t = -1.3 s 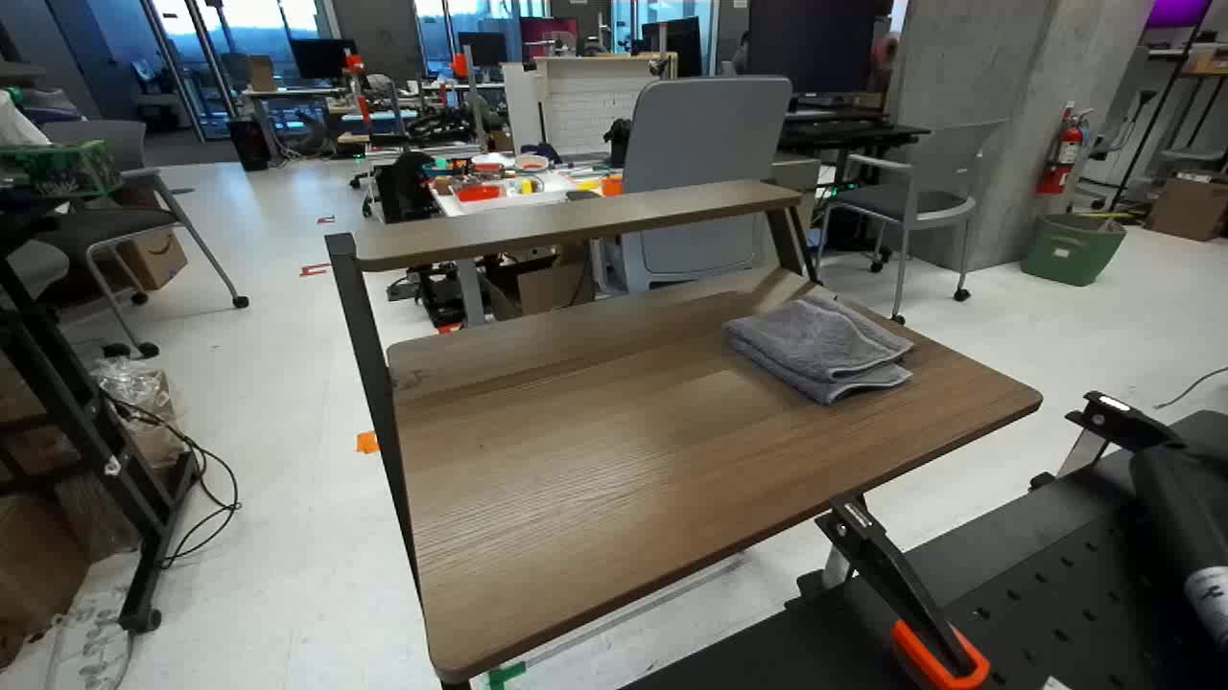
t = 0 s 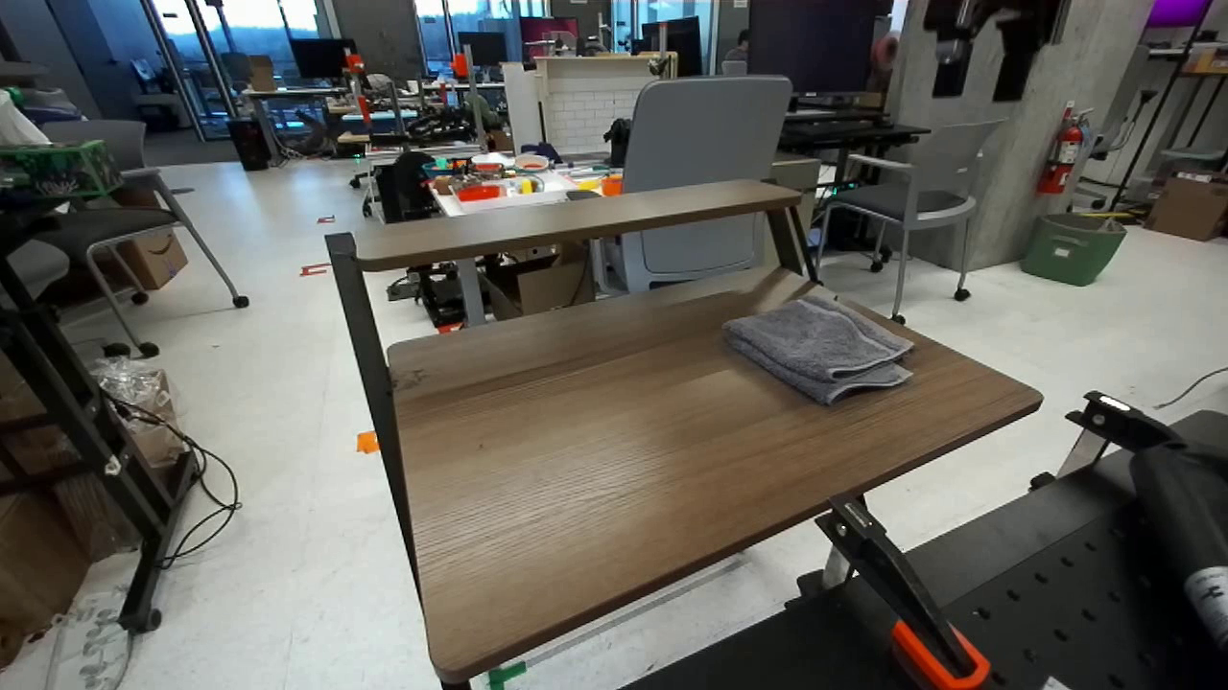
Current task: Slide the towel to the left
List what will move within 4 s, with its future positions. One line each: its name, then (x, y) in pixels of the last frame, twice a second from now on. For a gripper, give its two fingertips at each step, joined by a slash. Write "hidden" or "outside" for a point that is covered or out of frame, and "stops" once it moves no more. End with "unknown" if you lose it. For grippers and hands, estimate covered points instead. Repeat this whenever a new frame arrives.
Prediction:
folded gray towel: (817, 347) (817, 347) (817, 347) (817, 347) (815, 347) (780, 355) (726, 368) (681, 379) (666, 385)
gripper: (1005, 105)/(951, 102) (944, 235)/(893, 238) (910, 296)/(857, 304) (867, 314)/(814, 324) (840, 324)/(789, 336) (808, 328)/(759, 343) (745, 336)/(697, 357) (698, 344)/(648, 368) (692, 317)/(639, 341)

